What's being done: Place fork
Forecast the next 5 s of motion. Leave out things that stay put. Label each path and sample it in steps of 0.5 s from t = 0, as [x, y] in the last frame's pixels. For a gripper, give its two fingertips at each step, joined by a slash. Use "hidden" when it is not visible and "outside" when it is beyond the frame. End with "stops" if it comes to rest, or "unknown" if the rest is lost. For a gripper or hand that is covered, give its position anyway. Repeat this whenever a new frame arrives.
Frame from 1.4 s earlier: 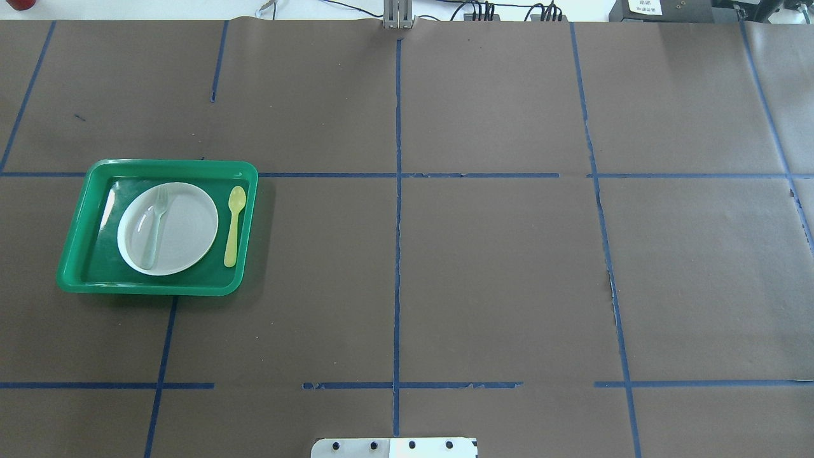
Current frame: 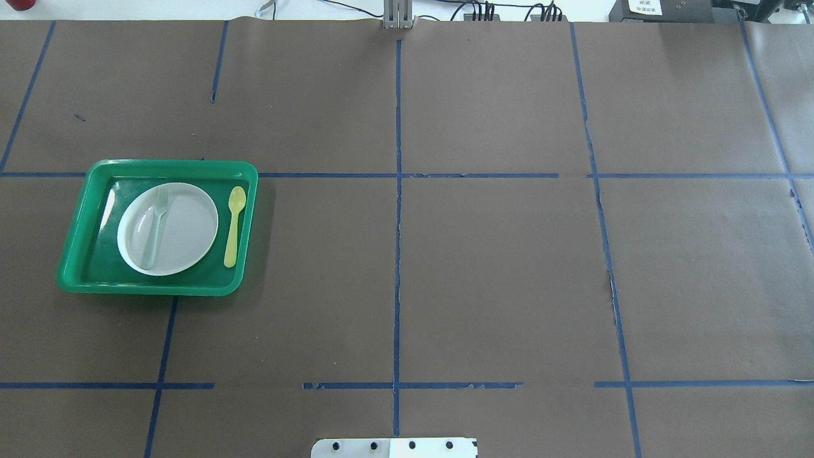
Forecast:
pale translucent plastic fork: [155, 228] [155, 228] [155, 228] [155, 228] [155, 228] [155, 228] [155, 227] [151, 210] [107, 208] [100, 214] [103, 216]
robot's left gripper: outside [51, 180]/[95, 186] [110, 198]/[149, 203] [129, 217]/[166, 222] [143, 221]/[174, 225] [146, 223]/[171, 227] [155, 224]/[161, 225] [138, 200]/[145, 200] [106, 203]/[113, 203] [97, 209]/[104, 209] [97, 210]/[105, 211]

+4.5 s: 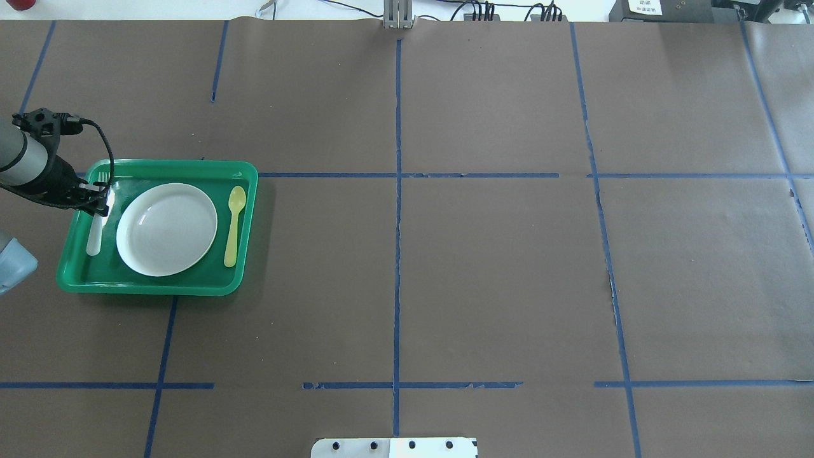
robot's left gripper: [97, 209]/[104, 210] [96, 210]/[105, 211] [84, 206]/[111, 208] [33, 177]/[58, 179] outside outside outside stops

